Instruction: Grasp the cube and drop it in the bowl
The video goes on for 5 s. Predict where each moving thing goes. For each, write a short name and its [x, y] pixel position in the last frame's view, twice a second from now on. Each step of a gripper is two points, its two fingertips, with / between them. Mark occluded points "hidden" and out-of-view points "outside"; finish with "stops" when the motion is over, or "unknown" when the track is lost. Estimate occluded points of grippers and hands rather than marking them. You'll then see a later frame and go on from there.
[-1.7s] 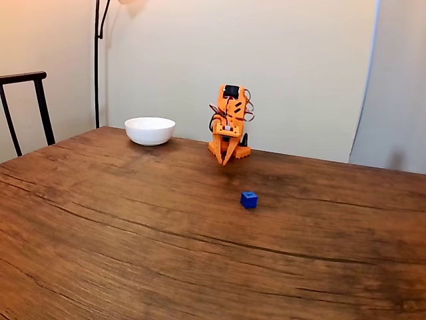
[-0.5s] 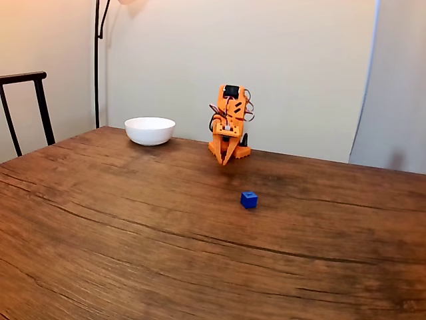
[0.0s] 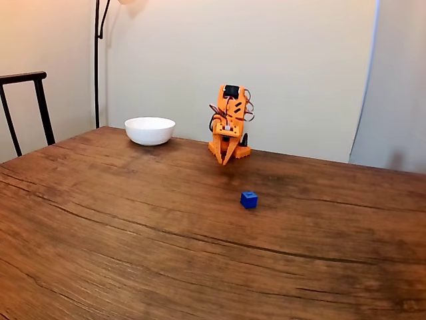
gripper: [222, 160]/[222, 160] [222, 160]/[222, 160] [226, 146]/[226, 146] [229, 113]/[229, 113] [227, 117]/[227, 117] [242, 145]/[242, 145] [251, 171]/[248, 170] [263, 171]/[227, 170] [271, 191]/[236, 191] [270, 205]/[235, 205] [269, 205]/[236, 205]

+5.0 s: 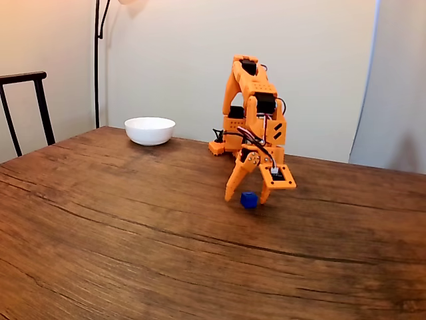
blue cube: [249, 200] [250, 200] [251, 200] [250, 196] [234, 159] [221, 123] [211, 103] [202, 87] [193, 92] [183, 97] [174, 102]
gripper: [269, 205]/[236, 205] [264, 209]/[249, 209] [265, 209]/[255, 209] [265, 207]/[255, 206] [240, 164]/[230, 163] [224, 125]/[216, 125] [209, 95]/[202, 96] [200, 82]/[195, 84] [198, 86]/[194, 88] [178, 82]/[179, 84] [162, 93]/[165, 96]

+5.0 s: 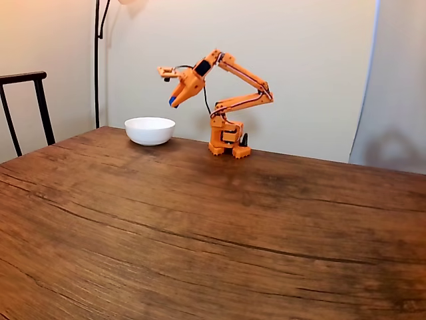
gripper: [162, 93]/[165, 96] [157, 105]/[161, 108] [156, 109]/[163, 115] [163, 100]/[169, 104] [184, 94]/[180, 95] [224, 101]/[213, 101] [230, 100]/[230, 100] [222, 107]/[222, 107] [215, 140]/[215, 140] [215, 155]/[215, 155] [217, 159]/[217, 159]

